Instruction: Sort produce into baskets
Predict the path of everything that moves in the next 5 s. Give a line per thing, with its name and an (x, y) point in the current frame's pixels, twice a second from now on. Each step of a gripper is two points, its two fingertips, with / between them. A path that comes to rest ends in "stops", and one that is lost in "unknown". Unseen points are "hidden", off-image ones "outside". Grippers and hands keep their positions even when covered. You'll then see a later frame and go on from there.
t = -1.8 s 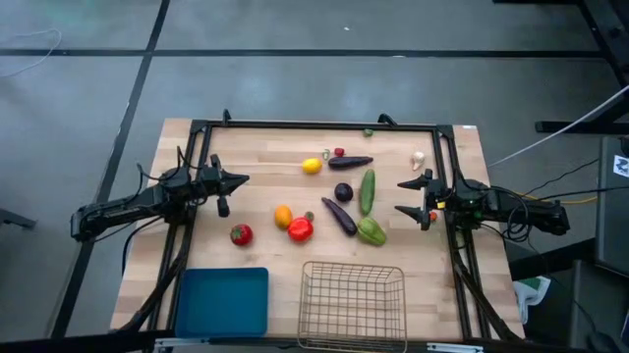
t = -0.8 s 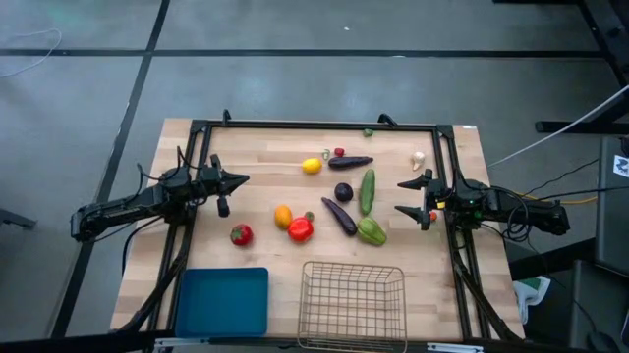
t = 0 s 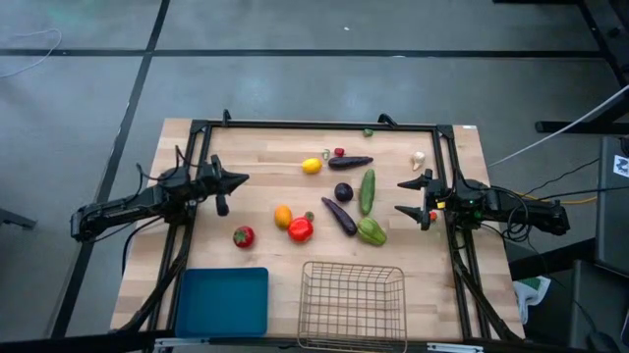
robot's left gripper: (249, 177)/(249, 177) (248, 172)/(249, 180) (248, 172)/(249, 184) (246, 169)/(245, 183) (245, 189)/(248, 201) (234, 226)/(247, 231) (234, 234)/(250, 240) (234, 225)/(250, 231) (237, 230)/(250, 239) stops

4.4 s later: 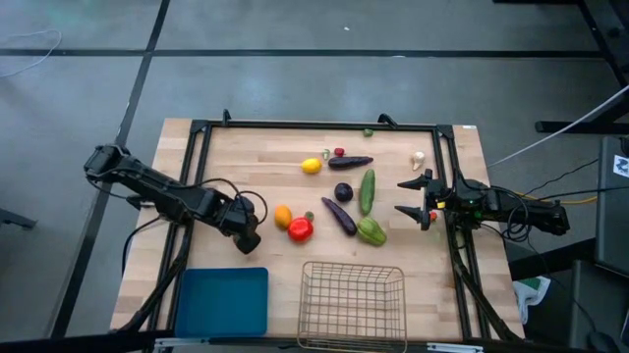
dark red tomato with green stem: hidden hidden hidden hidden (246, 248) (242, 276) hidden hidden hidden (246, 284) (247, 283)
robot's left gripper: (238, 228)/(250, 240) (240, 229)/(251, 242) (240, 227)/(251, 240) (241, 228)/(250, 239) (243, 234)/(250, 246) (239, 270)/(244, 281) (239, 277)/(246, 289) (241, 276)/(249, 288) (239, 274)/(251, 289) (244, 269)/(261, 283) (280, 238)/(294, 249)

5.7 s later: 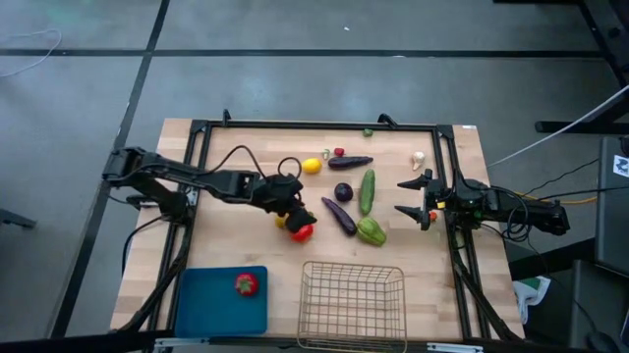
large bright red tomato: (300, 229) (300, 229) (300, 229) (302, 228) (300, 228) (295, 230) (279, 250) (263, 269) (255, 288) (249, 308) (250, 309)
robot's left gripper: (306, 205)/(316, 221) (305, 205)/(307, 228) (303, 216)/(303, 240) (302, 218)/(302, 241) (301, 220)/(301, 240) (299, 218)/(298, 238) (289, 218)/(289, 239) (267, 247)/(273, 269) (245, 290)/(255, 311) (244, 296)/(254, 317) (246, 292)/(258, 316)

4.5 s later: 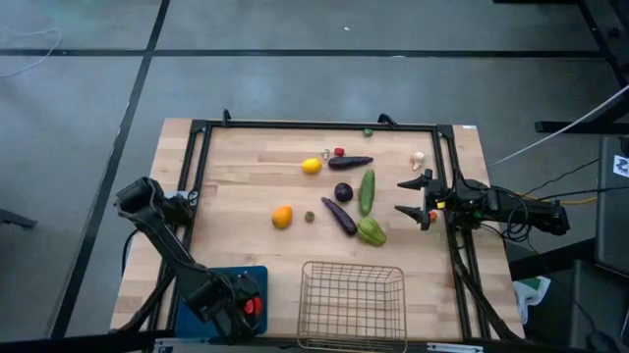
robot's left gripper: (244, 296)/(254, 317) (246, 292)/(258, 316) (256, 277)/(271, 299) (296, 242)/(309, 265) (291, 200)/(309, 216) (277, 205)/(294, 220) (274, 212)/(291, 226) (277, 215)/(287, 224) (275, 220)/(284, 230) (254, 267)/(262, 278) (227, 294)/(232, 308)

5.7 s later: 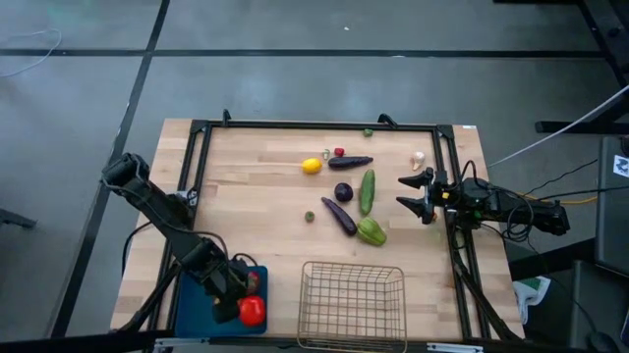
orange lemon: (224, 304) (220, 321) stops
green chayote: (371, 231) (371, 231) (371, 231) (371, 231) (371, 231) (370, 231) (370, 230) (371, 230) (370, 227) (365, 242) (371, 282)
robot's left gripper: (219, 291)/(226, 311) (229, 284)/(238, 304) (249, 262)/(259, 279) (264, 236)/(277, 250) (271, 222)/(282, 236) (274, 220)/(285, 236) (274, 220)/(285, 235) (285, 215)/(295, 231) (298, 211)/(309, 225) (298, 199)/(311, 212) (301, 199)/(313, 213)
robot's right gripper: (397, 197)/(398, 180) (392, 202)/(394, 184) (386, 216)/(389, 200) (380, 229)/(384, 214) (376, 239)/(380, 221) (373, 245)/(377, 226) (372, 240)/(376, 226) (373, 242)/(375, 232) (374, 238)/(375, 227) (371, 259)/(369, 246) (379, 295)/(374, 281)

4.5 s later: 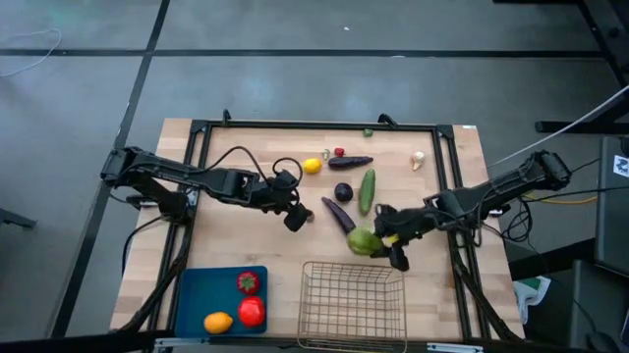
green chayote: (365, 242) (371, 282) (368, 297) (363, 300) (351, 301) (346, 296) stops
robot's left gripper: (298, 199)/(311, 212) (301, 199)/(313, 213) (303, 200)/(316, 215) (304, 200)/(316, 215) (304, 200)/(316, 216) (304, 200)/(317, 216) (304, 202)/(316, 217) (305, 206)/(315, 219) (308, 213)/(313, 219) (304, 216)/(308, 222) (272, 257)/(275, 264)
robot's right gripper: (371, 259)/(369, 246) (379, 295)/(374, 281) (375, 307)/(369, 293) (374, 311)/(367, 293) (376, 315)/(366, 290) (378, 306)/(368, 278) (373, 281)/(366, 253) (365, 260)/(361, 233) (360, 231)/(361, 205) (356, 214)/(361, 191) (355, 213)/(361, 190)

